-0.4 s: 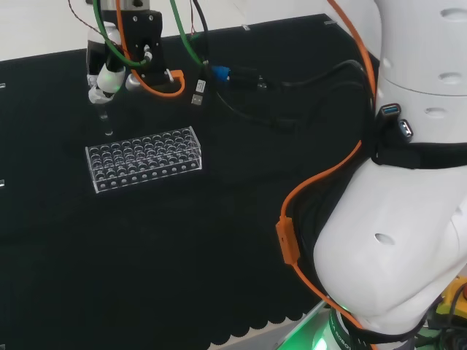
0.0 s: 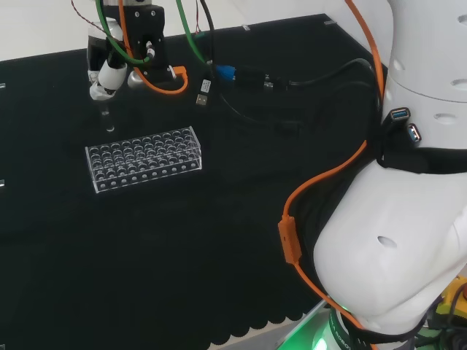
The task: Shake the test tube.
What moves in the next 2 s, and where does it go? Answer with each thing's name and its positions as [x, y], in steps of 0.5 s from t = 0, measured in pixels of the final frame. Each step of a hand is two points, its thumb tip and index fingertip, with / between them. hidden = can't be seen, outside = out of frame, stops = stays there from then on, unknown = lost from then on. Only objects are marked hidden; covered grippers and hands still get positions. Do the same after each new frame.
clear test tube: [104, 109] [109, 108] [142, 103] [120, 105] [98, 107]
five-fingered robot hand: [98, 96]/[96, 81] [104, 94]/[101, 79] [135, 89]/[134, 74] [114, 91]/[113, 76] [93, 92]/[92, 78]

